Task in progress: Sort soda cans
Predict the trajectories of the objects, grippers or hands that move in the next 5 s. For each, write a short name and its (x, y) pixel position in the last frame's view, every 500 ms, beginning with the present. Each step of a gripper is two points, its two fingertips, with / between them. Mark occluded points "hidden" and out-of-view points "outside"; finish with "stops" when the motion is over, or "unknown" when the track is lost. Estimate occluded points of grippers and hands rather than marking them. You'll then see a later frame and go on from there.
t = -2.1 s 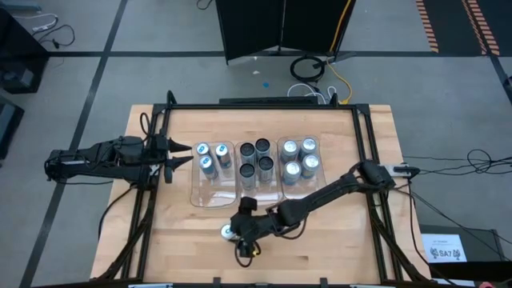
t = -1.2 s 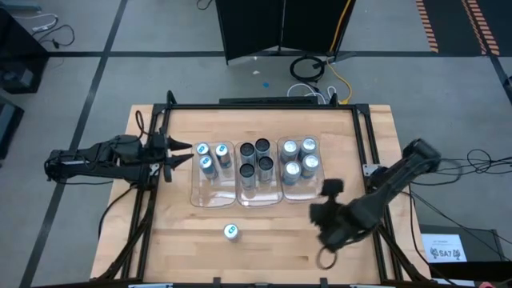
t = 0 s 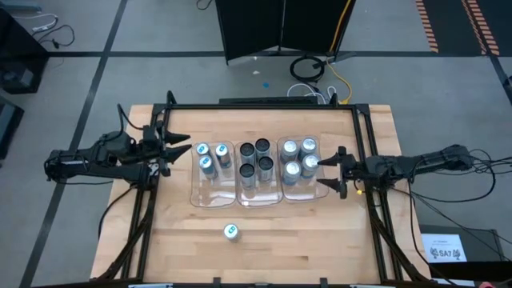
robot's left gripper: (192, 137)/(193, 146) (192, 138)/(193, 146) (197, 140)/(198, 149) (230, 170)/(229, 178) (243, 205)/(242, 210) (250, 194)/(251, 205) (249, 188)/(253, 207) (242, 218)/(242, 241) (234, 225)/(232, 246) stops

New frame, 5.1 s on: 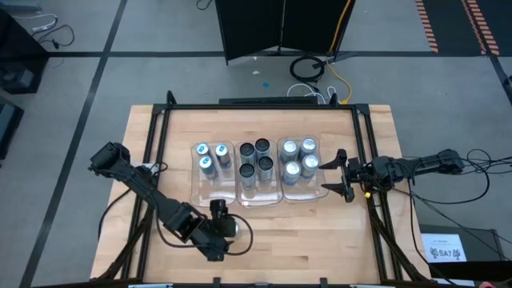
slim silver can with blue tab: (232, 234) (234, 231) (234, 230) (234, 229) (234, 230) (222, 191) (221, 179) (224, 171) (226, 165) stops
robot's left gripper: (234, 221)/(234, 242) (234, 220)/(235, 241) (234, 219)/(235, 239) (235, 222)/(235, 241) (235, 226)/(236, 240) (218, 186)/(222, 201) (214, 175)/(219, 187) (220, 166)/(225, 178) (224, 157)/(230, 168) stops

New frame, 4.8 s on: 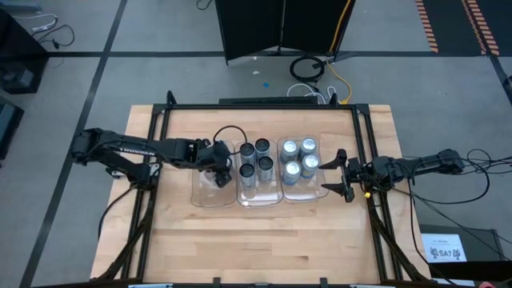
robot's left gripper: (223, 160)/(229, 170) (223, 159)/(230, 170) (222, 158)/(229, 169) (221, 157)/(229, 169) (221, 159)/(229, 172) (217, 153)/(226, 166) (210, 151)/(215, 165) (205, 151)/(210, 168) (201, 162)/(203, 178) (202, 163)/(200, 180) (199, 160)/(197, 177)

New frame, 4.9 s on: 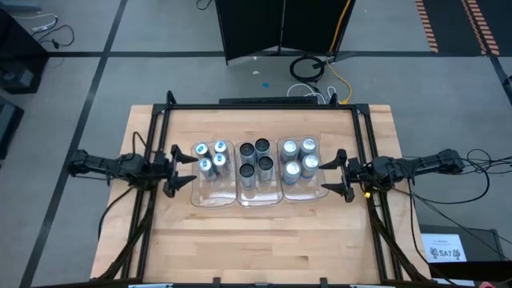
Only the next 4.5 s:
robot's left gripper: (199, 161)/(197, 178) (200, 156)/(200, 172) (200, 150)/(201, 165) stops

